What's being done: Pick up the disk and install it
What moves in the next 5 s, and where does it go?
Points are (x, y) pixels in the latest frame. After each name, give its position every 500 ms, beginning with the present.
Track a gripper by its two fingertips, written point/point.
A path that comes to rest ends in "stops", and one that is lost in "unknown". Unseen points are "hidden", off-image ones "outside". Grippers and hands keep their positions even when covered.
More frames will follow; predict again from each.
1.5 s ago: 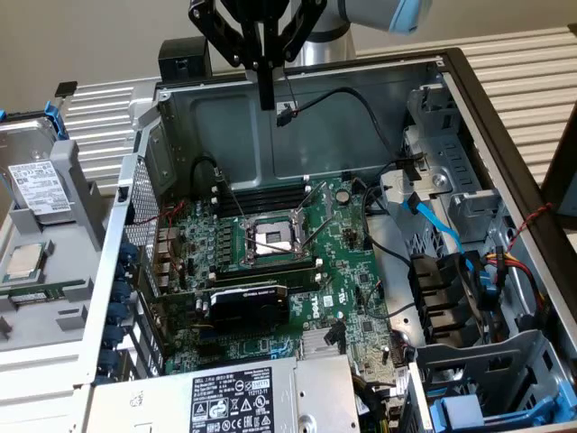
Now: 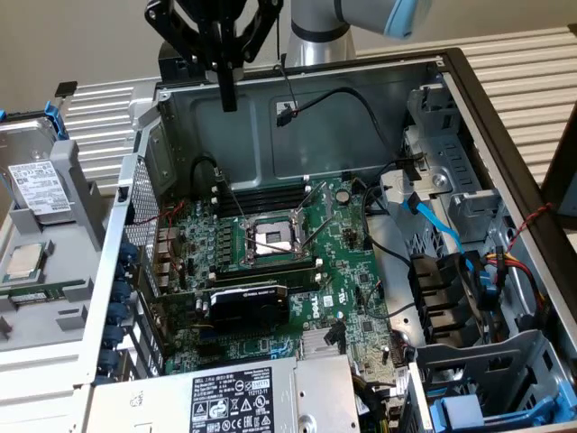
black robot gripper: (227, 111)/(234, 110) (206, 113)/(212, 112) (184, 116)/(191, 115) (163, 118)/(170, 117) (146, 118)/(153, 117) (133, 115)/(140, 114) (120, 112)/(126, 112) (105, 111)/(111, 110) (88, 112)/(95, 111) (72, 112)/(78, 111) (55, 113)/(61, 112)

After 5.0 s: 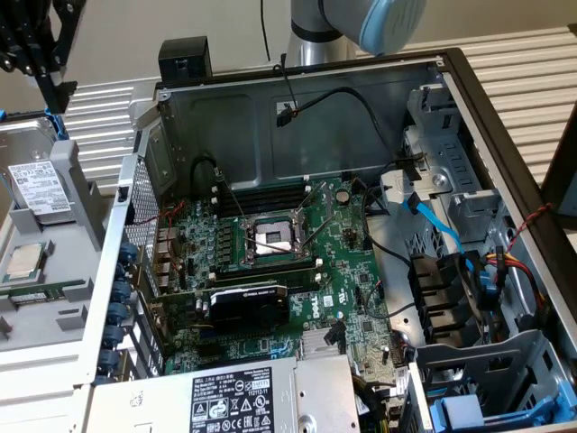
black robot gripper: (55, 113)/(61, 112) (51, 112)/(57, 111) (47, 110)/(53, 109) (40, 110)/(46, 109) (32, 109)/(38, 108) (23, 106)/(30, 105) (12, 104)/(19, 103) (1, 103)/(7, 102) outside outside outside

